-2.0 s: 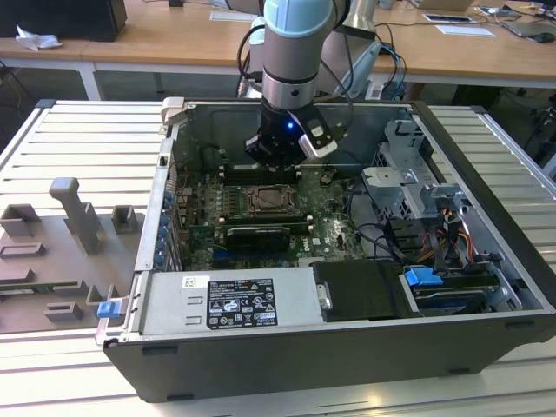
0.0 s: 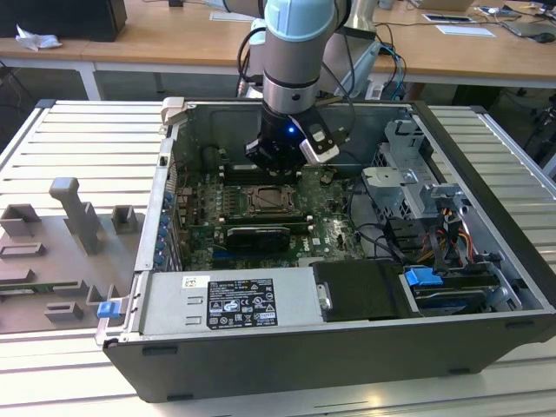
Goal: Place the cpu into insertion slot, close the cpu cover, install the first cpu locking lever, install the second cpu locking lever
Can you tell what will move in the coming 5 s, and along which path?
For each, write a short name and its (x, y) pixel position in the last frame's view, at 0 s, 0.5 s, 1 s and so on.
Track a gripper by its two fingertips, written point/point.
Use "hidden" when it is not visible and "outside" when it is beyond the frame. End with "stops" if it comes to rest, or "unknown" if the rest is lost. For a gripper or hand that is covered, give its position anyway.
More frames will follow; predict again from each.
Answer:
gripper: (279, 184)/(279, 184) (280, 186)/(279, 186) (280, 185)/(279, 185) (280, 179)/(280, 179) (281, 183)/(280, 183) (281, 187)/(281, 187) (282, 190)/(281, 190) (282, 192)/(282, 192) (283, 192)/(282, 192) (283, 194)/(282, 194) (283, 197)/(283, 197)

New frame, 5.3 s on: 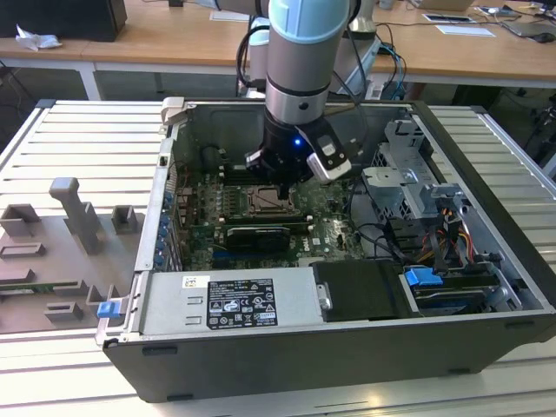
metal cpu locking lever: (269, 202) (269, 204) (269, 206) (268, 208) (267, 211) stops
gripper: (283, 198)/(283, 198) (283, 201)/(283, 201) (281, 204)/(281, 204) (272, 207)/(272, 207) (268, 211)/(268, 211) (265, 212)/(264, 212) (261, 213)/(260, 213) (257, 213)/(257, 213) stops

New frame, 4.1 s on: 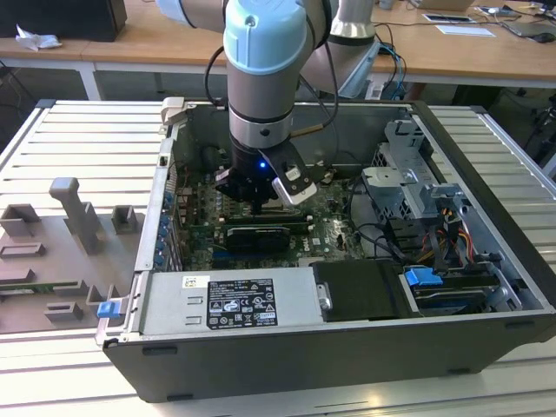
gripper: (257, 213)/(257, 213) (257, 214)/(257, 214) (254, 215)/(253, 215) (249, 217)/(248, 217) (244, 218)/(244, 218) (244, 217)/(244, 217) (244, 216)/(244, 217) (244, 217)/(243, 217) (243, 214)/(242, 214) (241, 211)/(241, 211) (241, 208)/(241, 208)

